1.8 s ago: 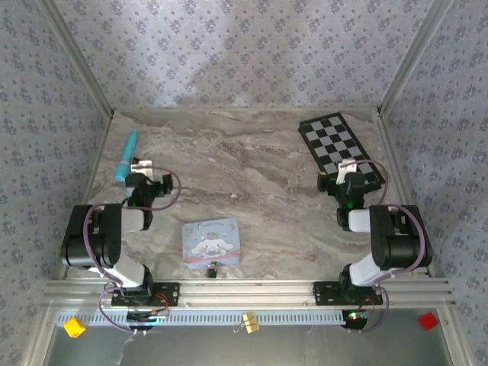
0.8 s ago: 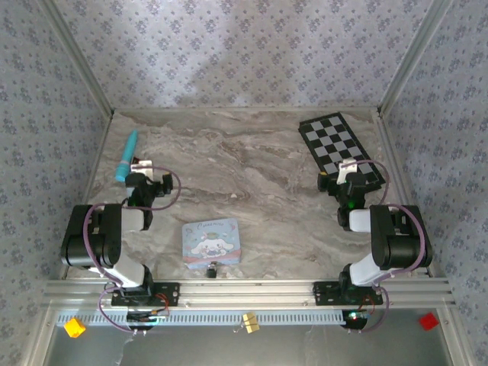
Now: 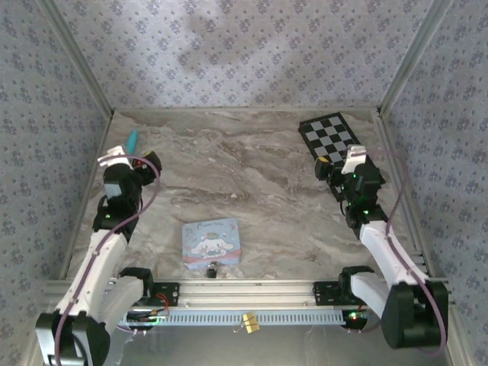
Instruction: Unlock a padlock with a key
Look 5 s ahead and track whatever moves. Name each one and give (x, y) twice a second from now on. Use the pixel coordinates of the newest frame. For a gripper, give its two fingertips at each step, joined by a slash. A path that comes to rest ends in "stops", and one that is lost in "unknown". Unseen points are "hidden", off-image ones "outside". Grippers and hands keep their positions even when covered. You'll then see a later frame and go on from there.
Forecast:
small silver key: (298, 244) (298, 244) hidden hidden hidden hidden hidden hidden hidden (255, 184) (249, 183)
robot's left gripper: (119, 164)/(146, 151) (150, 199)/(172, 187) (162, 199)/(187, 195) (161, 198)/(185, 194) (160, 198)/(185, 193) (160, 198)/(185, 194) (161, 199)/(186, 195) (181, 188)/(204, 185) (213, 181)/(230, 178) (234, 179)/(242, 166) (251, 187)/(254, 169)
robot's right gripper: (324, 157)/(352, 158) (315, 181)/(341, 190) (296, 229)/(324, 230) (303, 247)/(318, 248) (307, 255)/(317, 256) (311, 257)/(316, 258) (312, 253)/(313, 253) (288, 212)/(288, 212) (272, 180)/(272, 180) (260, 179)/(260, 179) (249, 181)/(249, 181)

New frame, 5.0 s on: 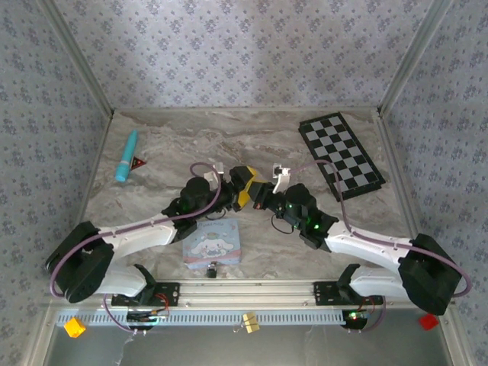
small silver key: (249, 183) (248, 184) (247, 185) (246, 186) (244, 187) (243, 188) (242, 188) (231, 181) (234, 176) (243, 173) (247, 172)
robot's left gripper: (251, 187)/(254, 169) (251, 186)/(253, 168) (245, 182)/(247, 166) (243, 180)/(245, 168) (242, 179)/(244, 168) (242, 177)/(243, 170) (242, 176)/(242, 174) (238, 176)/(238, 176) (220, 161)/(220, 160) (238, 160)/(239, 160) (245, 162)/(245, 162)

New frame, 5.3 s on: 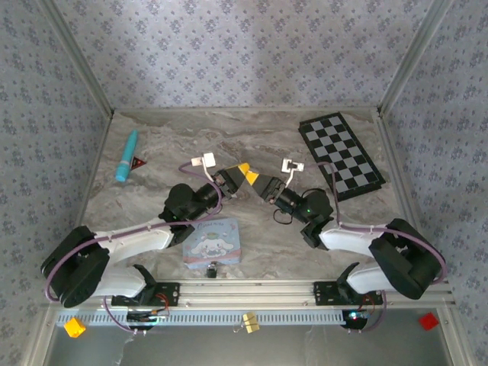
small silver key: (248, 172) (248, 172) (248, 173) (248, 174) (248, 173) (247, 175) (247, 180) (246, 184) hidden hidden hidden
robot's left gripper: (245, 162)/(245, 162) (244, 162)/(245, 162) (244, 162)/(245, 162) (244, 162)/(244, 162) (244, 162)/(244, 162) (244, 162)/(244, 162) (234, 163)/(239, 161) (218, 171)/(230, 171) (185, 190)/(210, 190) (171, 245)/(201, 251) (182, 254)/(210, 264)
robot's right gripper: (248, 172)/(248, 172) (248, 171)/(248, 171) (251, 171)/(250, 171) (252, 171)/(252, 172) (250, 172)/(249, 172) (249, 173)/(248, 173) (250, 175)/(250, 175) (249, 182)/(249, 182) (265, 193)/(265, 193) (283, 189)/(284, 189) (288, 190)/(289, 190)

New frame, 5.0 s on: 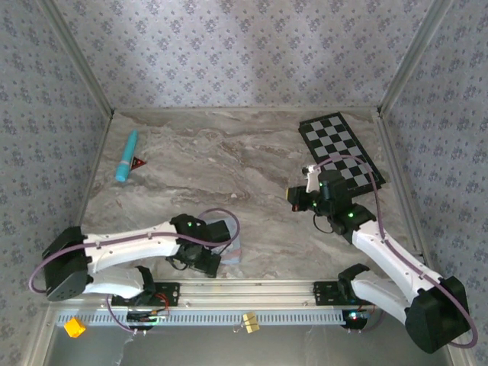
light blue cartoon tin box: (211, 243) (223, 220) (229, 196) (228, 171) (228, 171) (228, 171) (228, 171) (228, 170) (228, 168) (228, 166) (227, 164)
small black padlock: (211, 271) hidden hidden (239, 194) hidden hidden hidden hidden hidden hidden hidden
robot's left gripper: (183, 253)/(211, 263) (197, 237)/(224, 243) (215, 211)/(242, 215) (206, 181)/(232, 185) (223, 190)/(248, 192) (234, 190)/(251, 187) (233, 194)/(247, 190) (233, 191)/(246, 187) (237, 185)/(246, 182) (237, 183)/(244, 181) (237, 182)/(242, 180)
robot's right gripper: (289, 190)/(289, 190) (294, 192)/(294, 192) (300, 194)/(300, 194) stops

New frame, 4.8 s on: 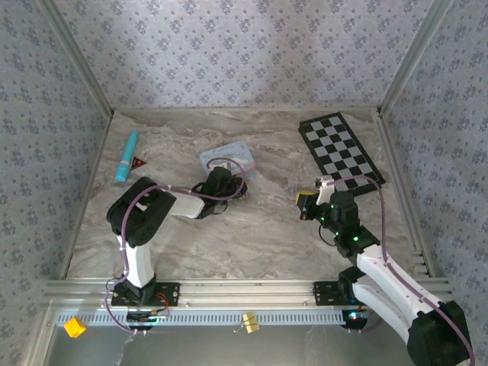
light blue cartoon tin box: (228, 165) (226, 163) (227, 171) (231, 177) (233, 178) (233, 177) stops
small black padlock: hidden hidden (232, 201) (235, 202) (238, 202) (240, 201) (241, 199) (242, 198) stops
small silver key: hidden hidden hidden (258, 217) (254, 212) (248, 209) (248, 205) (248, 203) stops
robot's left gripper: (237, 182)/(244, 180) (237, 180)/(239, 179) (232, 187)/(234, 186) (237, 197)/(239, 196) (240, 198)/(242, 196) (241, 195)/(243, 194) (242, 193)/(244, 192) stops
robot's right gripper: (299, 193)/(300, 193) (299, 193)/(299, 193) (296, 197)/(296, 197) (269, 218)/(269, 218) (254, 213)/(254, 213) (251, 211)/(251, 211) (250, 205)/(250, 205) (253, 203)/(253, 204) (249, 205)/(249, 205) (250, 204)/(250, 204) (250, 201)/(250, 201)

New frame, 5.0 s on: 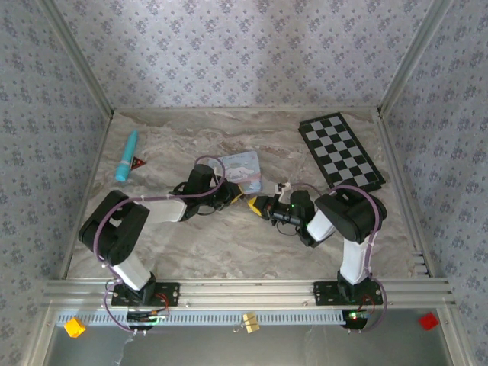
small silver key: (246, 201) (246, 200) (245, 199) (244, 200) (244, 204) (246, 211) (251, 214) (256, 213) stops
robot's left gripper: (242, 190)/(244, 189) (242, 190)/(243, 188) (241, 190)/(242, 188) (240, 192)/(243, 189) (239, 194)/(244, 189) (240, 198)/(247, 192) (236, 208)/(246, 202) (235, 209)/(246, 205) (236, 199)/(249, 197) (226, 186)/(234, 185) (221, 188)/(228, 186)
robot's right gripper: (250, 201)/(250, 201) (249, 200)/(249, 201) (248, 201)/(248, 201) (247, 202)/(247, 202) (246, 204)/(246, 204) (249, 214)/(249, 214) (257, 215)/(257, 215) stops

